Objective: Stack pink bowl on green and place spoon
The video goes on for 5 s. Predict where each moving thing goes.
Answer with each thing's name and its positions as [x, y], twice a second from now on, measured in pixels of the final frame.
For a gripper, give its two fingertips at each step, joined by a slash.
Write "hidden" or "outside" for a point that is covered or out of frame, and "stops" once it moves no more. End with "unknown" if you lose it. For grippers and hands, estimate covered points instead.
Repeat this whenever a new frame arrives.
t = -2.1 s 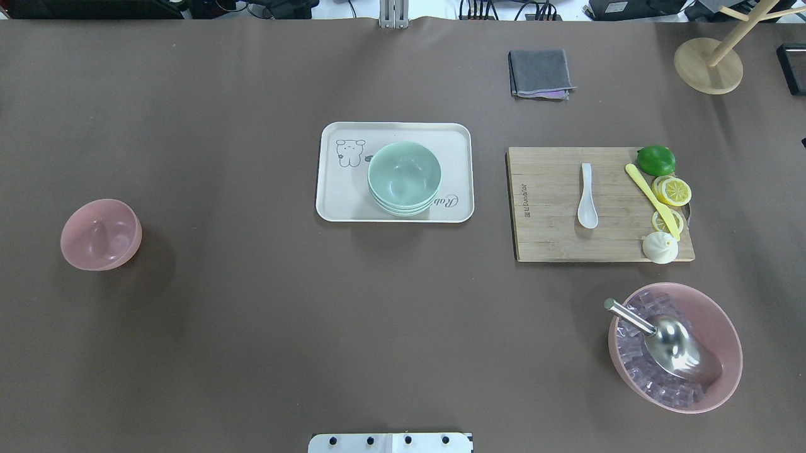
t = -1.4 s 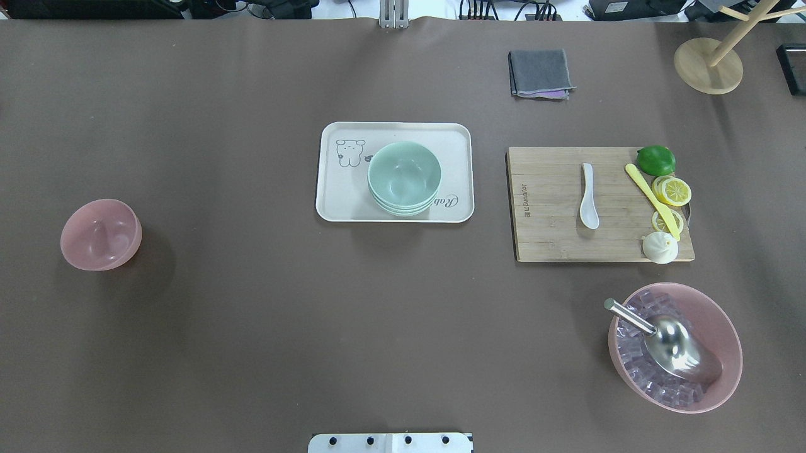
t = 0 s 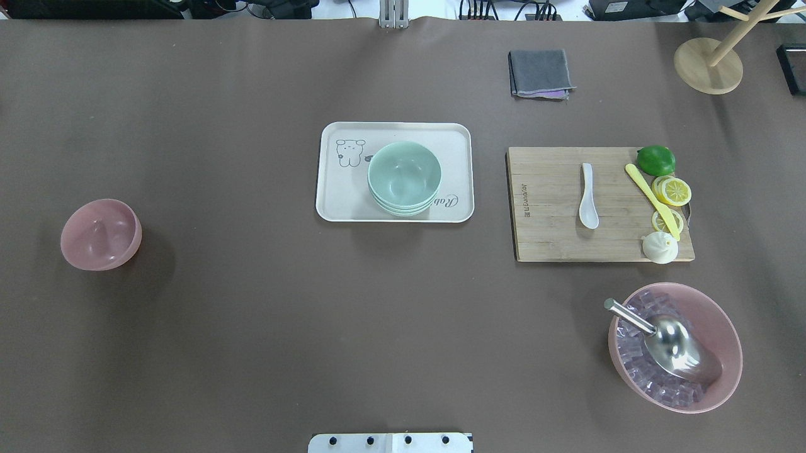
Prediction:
small pink bowl: [101, 234] [101, 234] [101, 234] [101, 234] [101, 234] [101, 234] [101, 234] [101, 234] [101, 234] [133, 216] [234, 188]
robot's left gripper: outside outside outside outside outside outside outside [17, 190]/[53, 196] [71, 233]/[99, 241] [107, 230]/[110, 230] [212, 164]/[215, 163]
robot's right gripper: outside outside outside outside outside outside [804, 158]/outside [752, 148]/[800, 142] [729, 149]/[775, 144] [710, 146]/[754, 140] [634, 156]/[680, 155]

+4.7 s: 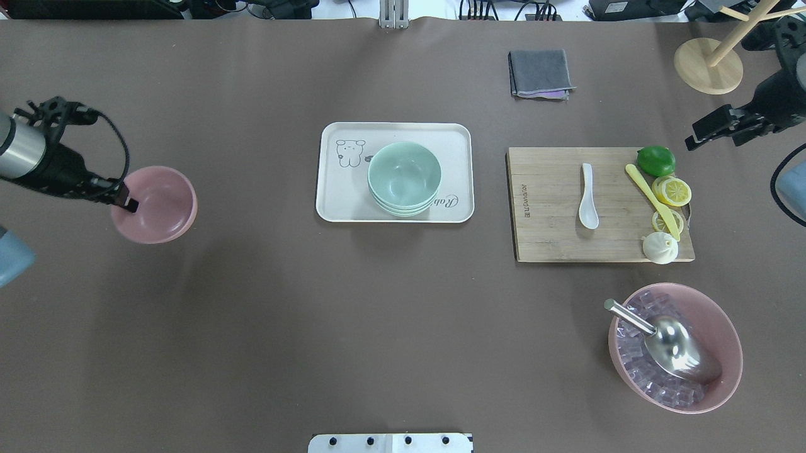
small pink bowl: [154, 204] [274, 180] [392, 157] [400, 161] [407, 164] [405, 170] stops
white ceramic spoon: [588, 200] [588, 200] [588, 200] [588, 200] [588, 200] [590, 198] [589, 199] [548, 184] [494, 168] [419, 170] [418, 169]
robot's left gripper: [131, 208]/[133, 209] [260, 162]/[263, 161] [361, 170]/[365, 169] [382, 174]/[385, 174] [376, 167]/[379, 167] [357, 165]/[391, 164] [348, 163]/[394, 161] [344, 156]/[390, 154] [231, 142]/[274, 150] [163, 136]/[203, 146] [143, 136]/[183, 145]
robot's right gripper: [690, 147]/[735, 142] [605, 164]/[651, 164] [575, 181]/[620, 181] [566, 184]/[606, 186] [560, 193]/[599, 194] [567, 188]/[596, 190] [585, 182]/[588, 183] [577, 172]/[579, 172] [491, 142]/[493, 143] [423, 141]/[429, 144] [487, 129]/[524, 145]

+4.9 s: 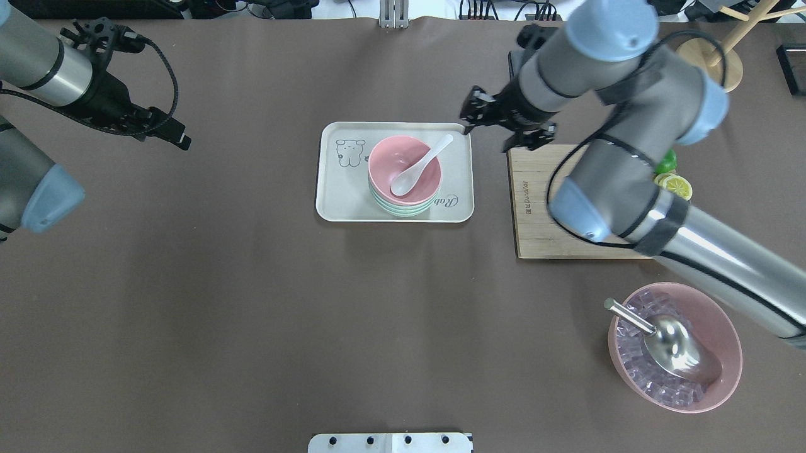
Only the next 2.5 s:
robot's left gripper: [148, 136]/[188, 145] [51, 125]/[91, 138] outside/[2, 159] outside outside outside
robot's right gripper: [469, 132]/[501, 146] [684, 133]/[730, 134] [805, 148]/outside outside outside outside

